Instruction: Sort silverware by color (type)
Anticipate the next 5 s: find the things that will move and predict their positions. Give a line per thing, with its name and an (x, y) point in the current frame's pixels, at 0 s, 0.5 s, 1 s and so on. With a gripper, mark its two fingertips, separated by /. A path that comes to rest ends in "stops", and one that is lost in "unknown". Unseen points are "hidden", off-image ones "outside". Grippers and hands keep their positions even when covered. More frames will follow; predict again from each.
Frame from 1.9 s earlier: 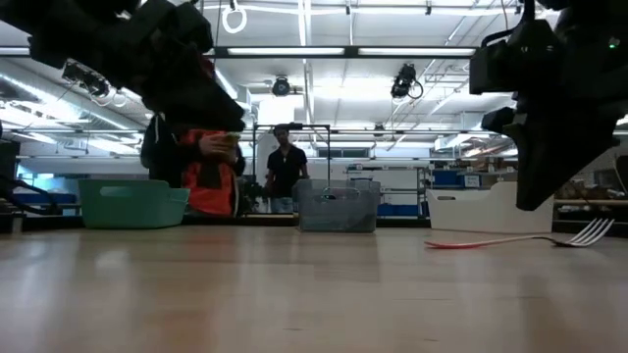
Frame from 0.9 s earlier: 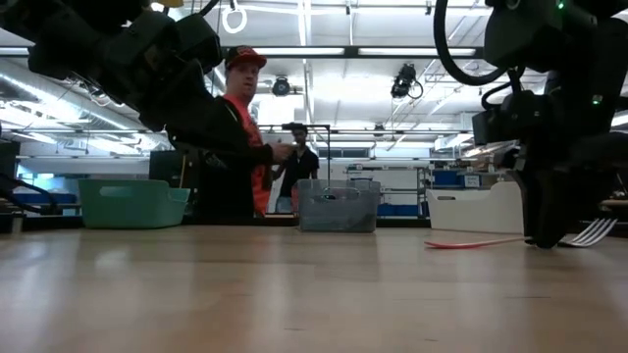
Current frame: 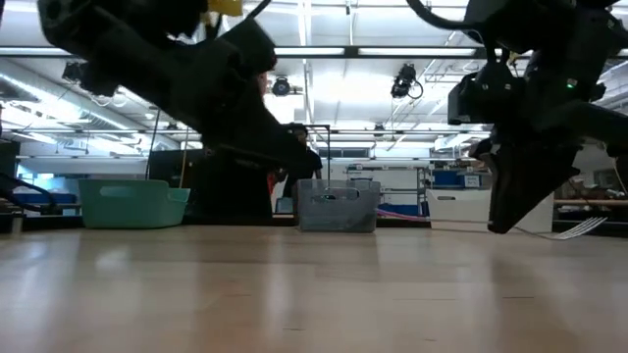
red-handled fork: (496, 225) (476, 213) (446, 171) (407, 147) (402, 149) (397, 153) (355, 168) (289, 191) (225, 161) (184, 148) (167, 155)
robot's left gripper: (308, 168)/(310, 161) (363, 152)/(361, 162) (376, 155)/(369, 182) (378, 152)/(370, 174) (380, 151)/(379, 156) (378, 155)/(378, 157) (357, 182)/(356, 184) (290, 198)/(289, 200) (214, 164)/(214, 165) (191, 151)/(192, 152) (180, 157)/(181, 158)
robot's right gripper: (497, 230)/(496, 229) (472, 218)/(471, 218) (417, 169)/(418, 172) (386, 146)/(387, 149) (386, 146)/(387, 149) (381, 137)/(388, 155) (384, 125)/(394, 157) (392, 169)/(399, 184) (366, 143)/(371, 151) (359, 117)/(365, 127) (372, 132)/(376, 142)

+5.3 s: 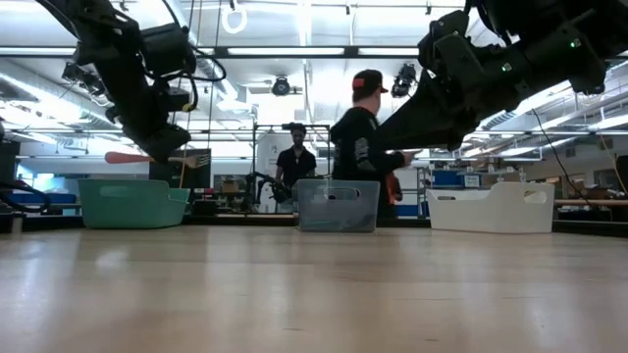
red-handled fork: (157, 159) (149, 167) (145, 176) (142, 181) (139, 184) hidden hidden hidden hidden hidden hidden
robot's left gripper: (165, 162)/(166, 163) (156, 172)/(157, 173) (153, 178)/(154, 179) (142, 174)/(144, 175) (137, 188)/(138, 189) (141, 183)/(147, 188) (183, 155)/(188, 158) (205, 150)/(208, 151) (219, 133)/(222, 133) stops
robot's right gripper: (375, 137)/(379, 146) (376, 136)/(380, 146) (376, 135)/(380, 145) (379, 138)/(383, 149) (378, 136)/(382, 147) (378, 135)/(382, 146) (383, 144)/(386, 154) (445, 204)/(438, 208) (618, 194)/(579, 199) outside outside

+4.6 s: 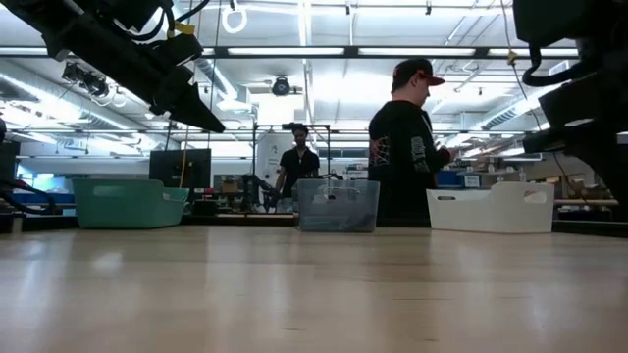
teal-handled fork: hidden hidden hidden hidden (576, 221) (554, 220) (527, 214) (500, 208) (470, 201) (422, 186) (374, 172)
robot's left gripper: (222, 129)/(224, 129) (221, 130)/(224, 130) (222, 130)/(224, 130) (230, 117)/(228, 113) (244, 112)/(242, 107) (251, 121)/(249, 117) (257, 108)/(255, 103) (258, 106)/(257, 99) (258, 106)/(257, 99) (260, 101)/(259, 95) (254, 59)/(252, 51)
robot's right gripper: outside outside outside outside (598, 226)/(597, 225) (576, 228)/(575, 228) (548, 226)/(547, 226) (518, 224)/(517, 224) (495, 219)/(494, 219) (445, 206)/(444, 206) (388, 187)/(387, 188)

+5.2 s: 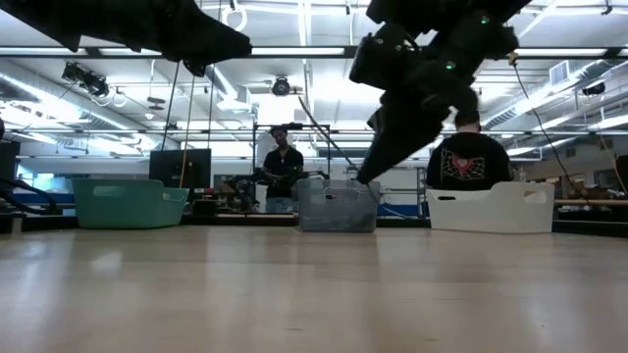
teal-handled fork: (351, 165) (324, 155) (310, 143) (302, 121) (311, 124) (322, 152) (329, 174) (332, 191) (334, 213) stops
robot's right gripper: (364, 180)/(363, 180) (329, 166)/(329, 166) (307, 143)/(307, 143) (299, 118)/(299, 118) (311, 124)/(311, 124) (322, 169)/(322, 169) (339, 187)/(339, 187) (342, 190)/(343, 191) (341, 189)/(344, 191) (341, 167)/(344, 170) (359, 141)/(362, 144)

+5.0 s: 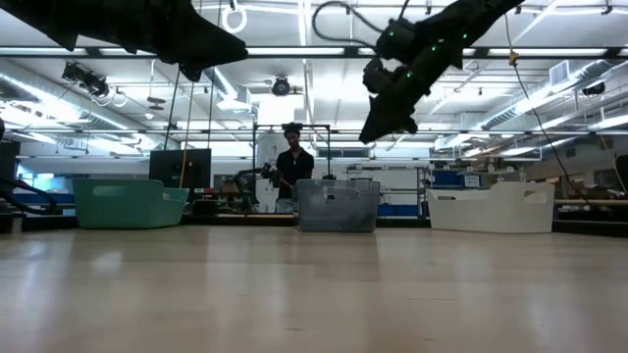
robot's left gripper: (248, 54)/(246, 47) (228, 56)/(226, 50) (207, 44)/(206, 37) (204, 78)/(203, 72) (182, 90)/(182, 86) (171, 93)/(170, 91) (170, 95)/(169, 93) (170, 97)/(169, 95) (170, 88)/(170, 85) stops
robot's right gripper: (359, 141)/(362, 144) (380, 103)/(382, 106) (420, 76)/(422, 80) (456, 85)/(457, 90) (471, 94)/(471, 100) (476, 78)/(474, 85) (476, 90)/(474, 97) stops

